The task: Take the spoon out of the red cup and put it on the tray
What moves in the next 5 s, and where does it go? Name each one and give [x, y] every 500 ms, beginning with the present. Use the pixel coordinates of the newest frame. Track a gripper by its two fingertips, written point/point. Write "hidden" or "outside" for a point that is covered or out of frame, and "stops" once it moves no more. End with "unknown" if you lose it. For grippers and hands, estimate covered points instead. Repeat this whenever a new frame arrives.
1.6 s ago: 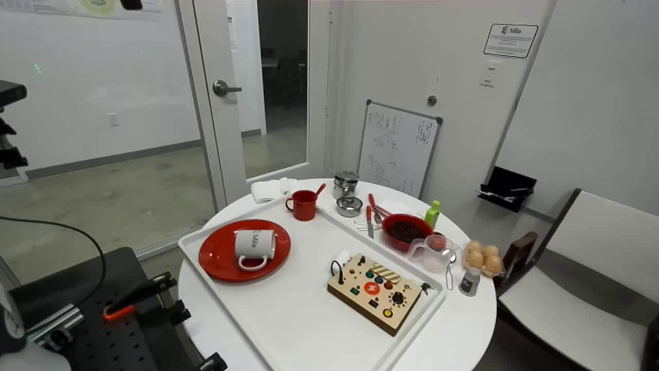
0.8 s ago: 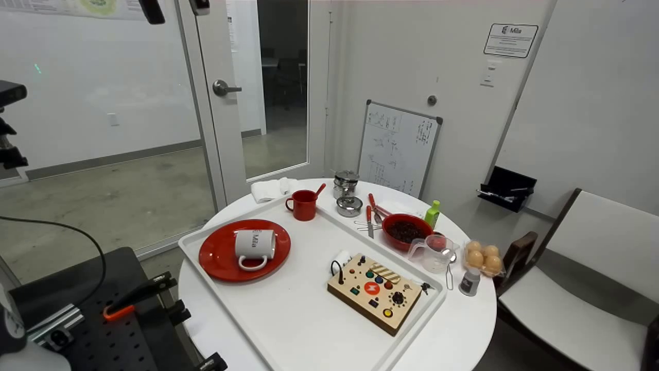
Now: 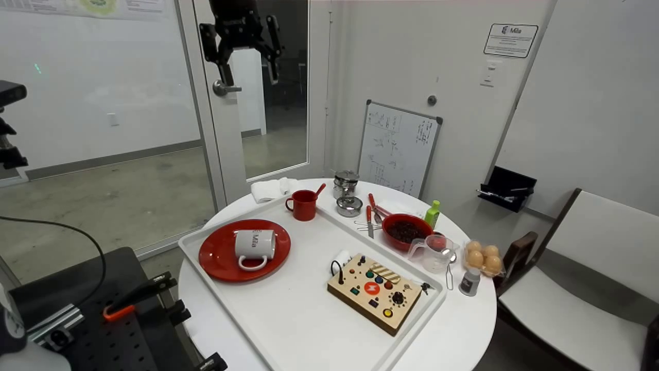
gripper: [276, 84]/[235, 87] [284, 96]/[245, 97] [286, 107]/[247, 108] [307, 125]/[272, 128] [318, 141]/[287, 143] [313, 158]/[285, 155] [313, 159]/[285, 156] [322, 173]/[294, 169] [328, 182]/[301, 175] [332, 185]/[306, 177] [334, 189]/[309, 181]

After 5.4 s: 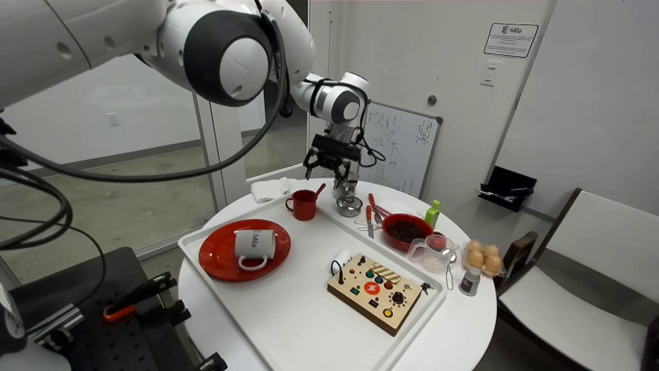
red-handled spoon: [312, 200] [312, 200] [312, 200] [313, 196] [315, 182] [316, 163] [323, 168] [322, 178] [313, 193] [305, 207] [304, 212]
gripper: [334, 190]/[309, 181] [332, 193]/[310, 185] [325, 194]/[317, 191] [323, 189]/[318, 187] [323, 167]/[318, 166] [323, 148]/[318, 148] [332, 148]/[328, 147] [328, 170]/[323, 169] [312, 191]/[308, 189] stops

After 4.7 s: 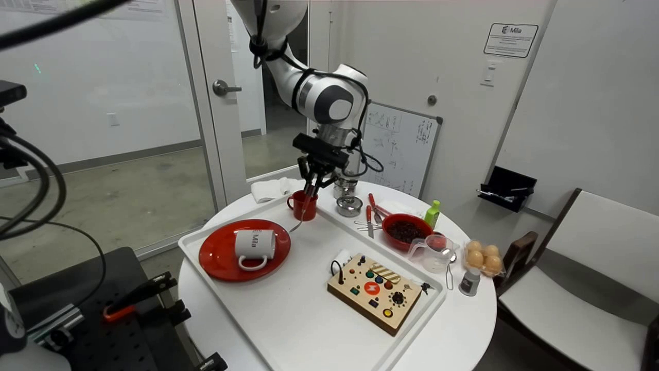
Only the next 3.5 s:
red-handled spoon: [303, 211] [304, 212] [305, 214] [306, 215] [306, 219] [304, 224] [300, 229] [299, 231]
gripper: [312, 197]/[308, 195] [314, 195]/[310, 193] [316, 201]/[312, 198] [319, 207]/[315, 203] [319, 214]/[314, 207] [319, 225]/[305, 206] stops

